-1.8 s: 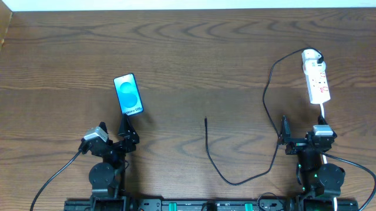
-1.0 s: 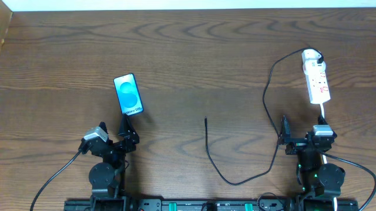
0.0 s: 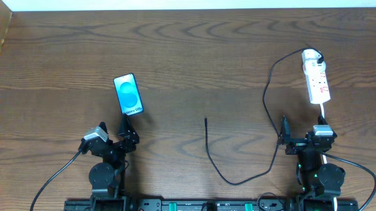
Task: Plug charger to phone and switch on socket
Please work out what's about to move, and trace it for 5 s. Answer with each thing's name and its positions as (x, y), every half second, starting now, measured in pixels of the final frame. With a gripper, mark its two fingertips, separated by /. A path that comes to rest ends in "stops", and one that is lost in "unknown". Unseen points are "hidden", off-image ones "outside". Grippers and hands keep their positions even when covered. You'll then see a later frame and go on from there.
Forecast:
robot's left gripper: (102, 123)/(124, 117) (102, 123)/(124, 117) (102, 123)/(124, 117) (102, 123)/(124, 117) (102, 123)/(124, 117) (102, 123)/(124, 117) (102, 123)/(124, 117) (102, 124)/(125, 118) (95, 105)/(122, 99) (95, 74)/(122, 68) (102, 78)/(126, 72)

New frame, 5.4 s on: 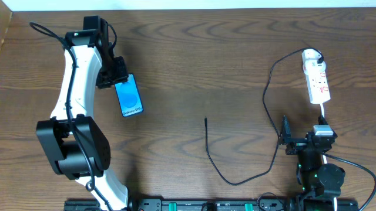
robot's left gripper: (112, 83)/(124, 80) (104, 83)/(131, 76) (108, 87)/(134, 80) (113, 98)/(138, 91) (115, 100)/(139, 94) stops

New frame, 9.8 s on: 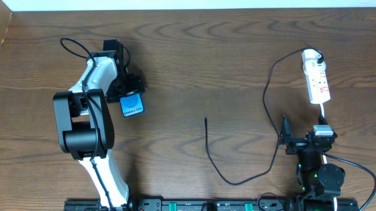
blue-screen smartphone: (129, 95) (129, 95) (129, 95) (129, 95) (130, 94) (132, 91) (134, 88) (148, 82) (165, 76) (171, 72) (172, 71)
robot's left gripper: (118, 100)/(139, 94) (118, 100)/(139, 94) (119, 100)/(138, 94) (120, 99)/(137, 94) (120, 99)/(137, 94) (120, 101)/(137, 96) (119, 91)/(137, 85) (147, 86)/(160, 75) (165, 83)/(170, 64) (171, 80)/(171, 57) (172, 79)/(171, 56)

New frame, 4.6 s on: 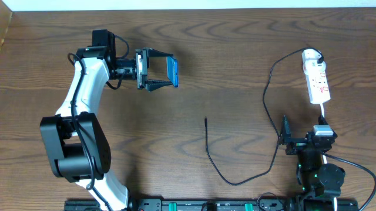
robot's right gripper: (285, 117)/(318, 117) (285, 117)/(318, 117) (285, 117)/(318, 117) (285, 117)/(318, 117) (285, 117)/(318, 117) (285, 117)/(318, 117) (285, 117)/(318, 117) (285, 117)/(318, 117) (287, 115)/(321, 115) (298, 109)/(335, 110) (301, 105)/(339, 104)

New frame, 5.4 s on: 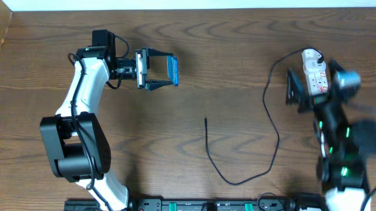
blue-screen smartphone: (172, 70) (172, 70) (171, 72) (166, 76) (162, 78) (173, 75) (182, 75) (188, 76) stops
robot's left gripper: (172, 79)/(171, 56) (172, 79)/(171, 56) (171, 80)/(171, 58) (164, 86)/(166, 64) (165, 88)/(167, 67) (179, 84)/(181, 64) (187, 84)/(190, 63) (194, 87)/(197, 66) (194, 87)/(197, 67) (194, 87)/(197, 66) (194, 89)/(199, 63)
robot's right gripper: (290, 67)/(327, 59) (252, 43)/(263, 26) (233, 52)/(236, 42) (204, 55)/(208, 52) (193, 64)/(202, 66) (184, 73)/(196, 74) (187, 77)/(201, 78) (190, 76)/(201, 77) (194, 75)/(198, 75) (197, 75)/(197, 75) (200, 73)/(200, 73)

